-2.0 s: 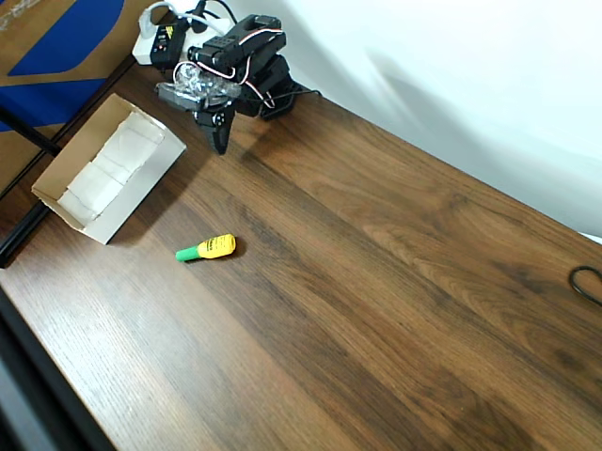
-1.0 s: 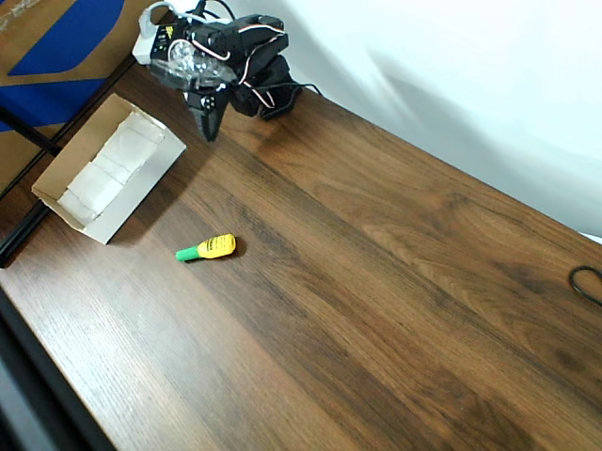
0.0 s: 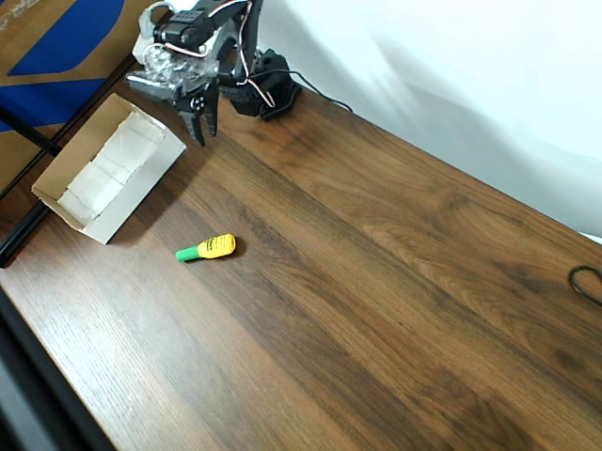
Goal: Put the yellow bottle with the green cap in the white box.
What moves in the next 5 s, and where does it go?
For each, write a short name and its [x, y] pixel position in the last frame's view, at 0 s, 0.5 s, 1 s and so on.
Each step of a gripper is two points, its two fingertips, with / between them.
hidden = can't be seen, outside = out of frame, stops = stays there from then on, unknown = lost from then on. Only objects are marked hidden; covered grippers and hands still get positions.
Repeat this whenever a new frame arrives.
yellow bottle with green cap: [209, 248] [209, 248] [209, 248] [209, 248] [209, 248] [209, 248] [209, 249] [209, 250] [206, 244] [201, 234] [185, 218]
gripper: [173, 159]/[184, 162] [174, 186]/[187, 189] [177, 221]/[196, 224] [186, 242]/[210, 243] [181, 252]/[208, 254] [182, 269]/[210, 272] [186, 274]/[218, 277] [191, 273]/[224, 275] [195, 272]/[221, 272] [188, 270]/[196, 270] [172, 262]/[179, 263]

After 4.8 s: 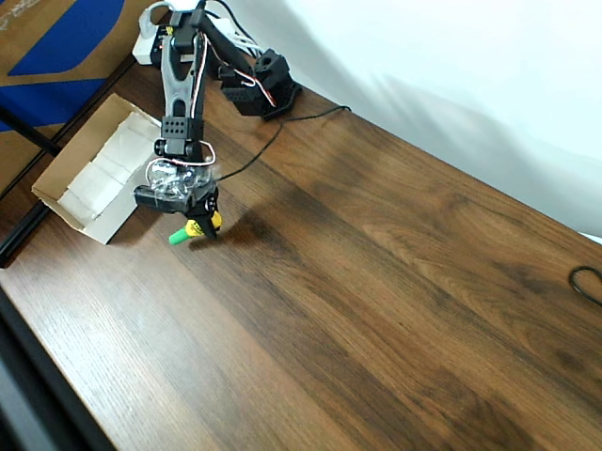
yellow bottle with green cap: [198, 227] [166, 203] [135, 179] [124, 163] [114, 146] [112, 151] [124, 165] [129, 170] stops
gripper: [183, 266]/[191, 267] [139, 241]/[146, 242] [95, 202]/[100, 205] [73, 178]/[76, 182] [62, 151]/[63, 156] [67, 155]/[72, 168] [63, 147]/[64, 148] [70, 148]/[71, 149] [123, 168]/[123, 168] [146, 152]/[146, 152] [160, 146]/[160, 146]

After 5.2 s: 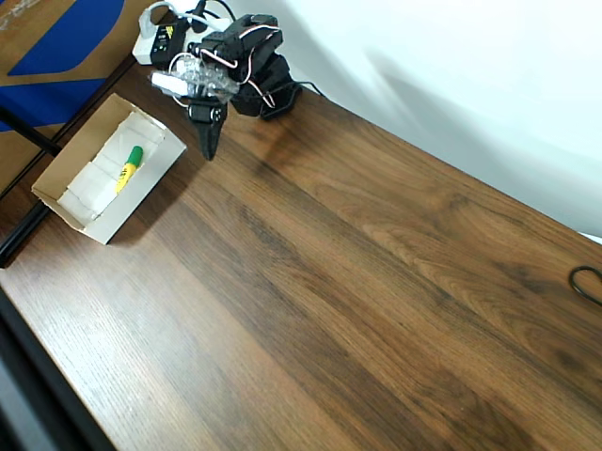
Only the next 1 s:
gripper: [168, 155]/[168, 155] [200, 172]/[206, 173] [213, 171]/[214, 171]

